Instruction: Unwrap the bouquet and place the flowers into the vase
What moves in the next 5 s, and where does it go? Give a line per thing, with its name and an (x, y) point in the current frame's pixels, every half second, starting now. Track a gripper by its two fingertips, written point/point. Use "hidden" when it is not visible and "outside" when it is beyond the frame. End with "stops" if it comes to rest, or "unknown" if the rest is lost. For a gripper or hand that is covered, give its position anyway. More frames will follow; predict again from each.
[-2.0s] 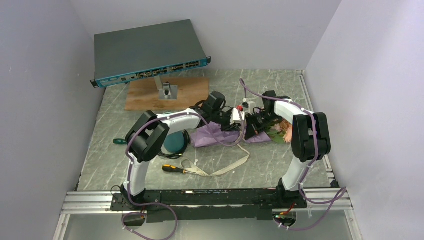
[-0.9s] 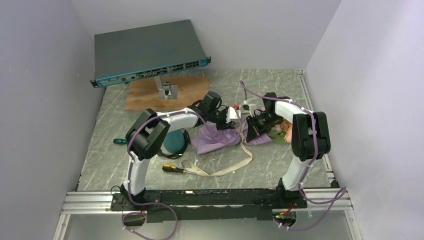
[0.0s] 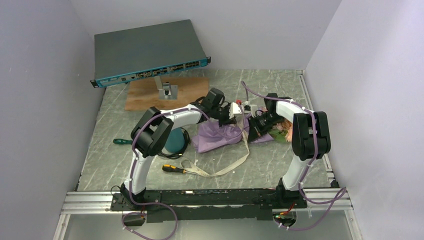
cream ribbon: (233, 161) (233, 159) (233, 160) (233, 161) (233, 161) (232, 152) (233, 152) (233, 152) (233, 151) (233, 150) (235, 147)
robot's left gripper: (236, 123)/(236, 123) (233, 124)/(233, 124) (236, 125)/(236, 127) (240, 125)/(239, 130) (239, 128)/(239, 128) (230, 120)/(230, 120) (235, 121)/(235, 126) (240, 126)/(240, 127) (228, 112)/(229, 119) (242, 124)/(241, 131) (235, 117)/(235, 117)
robot's right gripper: (248, 142)/(249, 142) (248, 142)/(250, 141) (244, 132)/(247, 131) (244, 134)/(245, 134) (245, 135)/(246, 135) (252, 140)/(252, 140) stops

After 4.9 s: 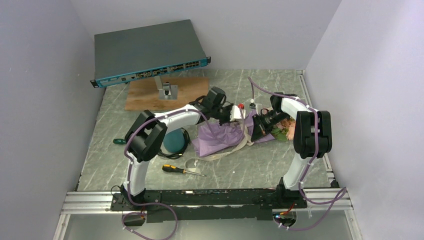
cream ribbon: (235, 148) (239, 141) (241, 141) (241, 138) (242, 142) (242, 136) (240, 124) (242, 127) stops
robot's left gripper: (237, 121)/(237, 121) (233, 108)/(234, 119) (244, 119)/(243, 125) (230, 110)/(230, 110) (240, 116)/(238, 127) (240, 117)/(240, 119) (222, 93)/(222, 93) (225, 92)/(229, 103) (239, 107)/(237, 118) (242, 118)/(240, 126) (234, 109)/(233, 118)

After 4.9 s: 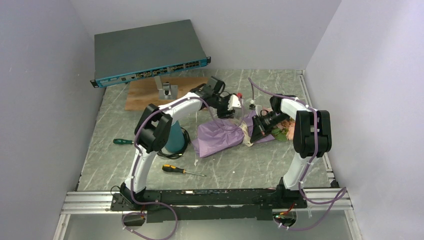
cream ribbon: (243, 129) (245, 130) (245, 130) (244, 129) (243, 128) (243, 128) (242, 128) (239, 124) (236, 121) stops
robot's left gripper: (235, 110)/(234, 118) (244, 120)/(242, 127) (240, 122)/(239, 125) (230, 96)/(230, 98) (231, 99)/(231, 111) (235, 104)/(234, 115) (234, 114)/(233, 121) (234, 110)/(234, 110) (235, 100)/(235, 100) (225, 89)/(227, 96) (230, 100)/(233, 110)
robot's right gripper: (251, 142)/(251, 142) (251, 142)/(251, 142) (251, 142)/(251, 142) (251, 142)/(251, 142) (249, 141)/(251, 141) (248, 137)/(251, 137) (247, 134)/(250, 134) (248, 133)/(251, 133) (248, 132)/(250, 132) stops

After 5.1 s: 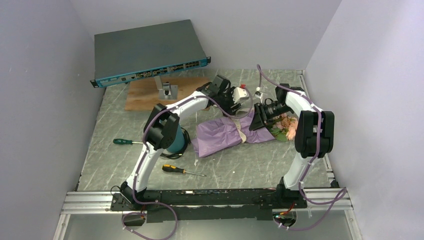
cream ribbon: (237, 122) (237, 122) (236, 121) (235, 119) (238, 125) (240, 127) (240, 120) (240, 131) (242, 140) (243, 145) (244, 145)
robot's left gripper: (232, 104)/(235, 114) (232, 113)/(233, 116) (236, 103)/(236, 103) (236, 99)/(237, 107) (235, 115)/(232, 123) (235, 121)/(233, 125) (235, 107)/(235, 107) (242, 129)/(242, 129) (233, 135)/(227, 145) (241, 112)/(240, 123) (242, 119)/(242, 120)
robot's right gripper: (249, 129)/(252, 129) (250, 129)/(253, 129) (252, 122)/(256, 121) (252, 119)/(256, 119) (251, 120)/(254, 120) (244, 126)/(247, 126) (243, 126)/(246, 126) (243, 125)/(247, 126) (243, 126)/(247, 127) (245, 124)/(247, 124) (247, 125)/(249, 124)

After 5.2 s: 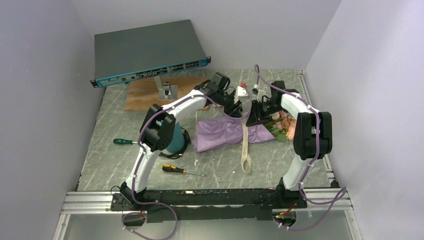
cream ribbon: (245, 145) (245, 145) (245, 143) (249, 133) (252, 123) (253, 120) (253, 115) (252, 99) (255, 86) (257, 85) (256, 93)
robot's left gripper: (243, 112)/(243, 118) (240, 112)/(240, 118) (236, 115)/(236, 120) (231, 117)/(231, 122) (231, 106)/(233, 117) (247, 93)/(248, 105) (253, 93)/(253, 93) (240, 96)/(241, 109) (243, 120)/(243, 134) (249, 122)/(250, 130) (252, 125)/(252, 125)
robot's right gripper: (246, 125)/(249, 125) (243, 123)/(246, 124) (243, 124)/(243, 124) (246, 112)/(246, 112) (250, 98)/(250, 98) (250, 95)/(250, 95) (251, 88)/(251, 88) (255, 63)/(255, 62) (261, 39)/(261, 39) (271, 31)/(271, 31) (277, 39)/(278, 39)

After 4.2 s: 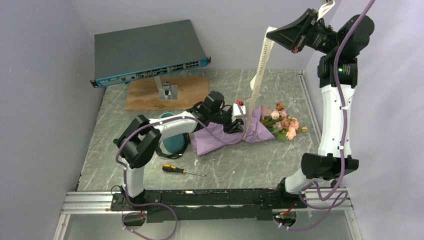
cream ribbon: (258, 81) (257, 89) (255, 97) (254, 104) (250, 103) (248, 102) (249, 94) (254, 74) (257, 65) (254, 76) (250, 87)
robot's left gripper: (244, 124)/(244, 131) (253, 125)/(253, 125) (256, 115)/(256, 115) (250, 83)/(250, 83) (255, 79)/(255, 79) (255, 72)/(255, 72) (240, 64)/(244, 75) (229, 101)/(234, 115) (251, 121)/(251, 124) (251, 95)/(251, 95) (250, 69)/(250, 69)
robot's right gripper: (267, 33)/(267, 33) (276, 30)/(276, 30) (270, 60)/(270, 60) (258, 82)/(259, 81) (251, 86)/(252, 83) (246, 91)/(246, 89) (247, 80)/(247, 80) (260, 51)/(260, 51) (271, 34)/(271, 34) (271, 50)/(271, 50) (257, 76)/(257, 75)

